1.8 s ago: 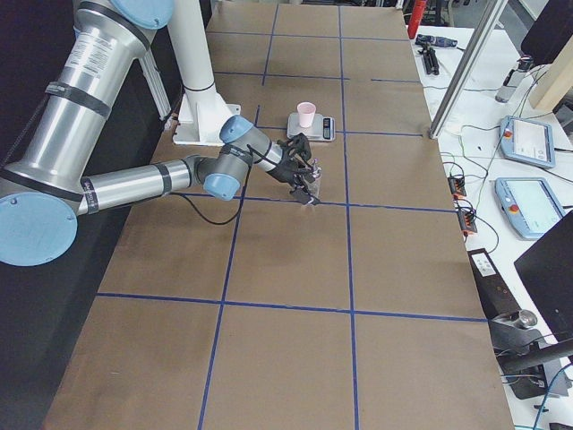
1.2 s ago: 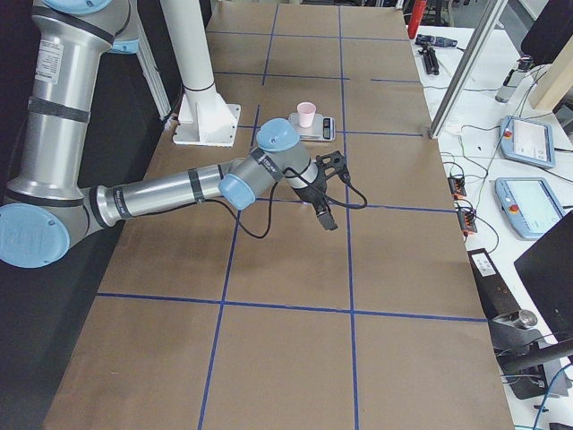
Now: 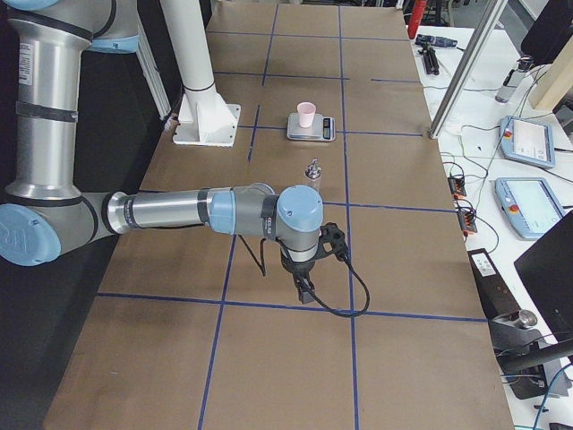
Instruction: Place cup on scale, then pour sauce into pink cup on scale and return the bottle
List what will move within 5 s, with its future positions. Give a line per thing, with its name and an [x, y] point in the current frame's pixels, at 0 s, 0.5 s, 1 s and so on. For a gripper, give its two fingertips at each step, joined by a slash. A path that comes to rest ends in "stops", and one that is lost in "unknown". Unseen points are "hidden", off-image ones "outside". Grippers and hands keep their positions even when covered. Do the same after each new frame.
robot's right gripper: [292, 266]/[303, 297] [296, 269]/[307, 300] [305, 273]/[314, 305] [311, 269]/[319, 300] [318, 273]/[325, 304] [327, 276]/[332, 307] stops

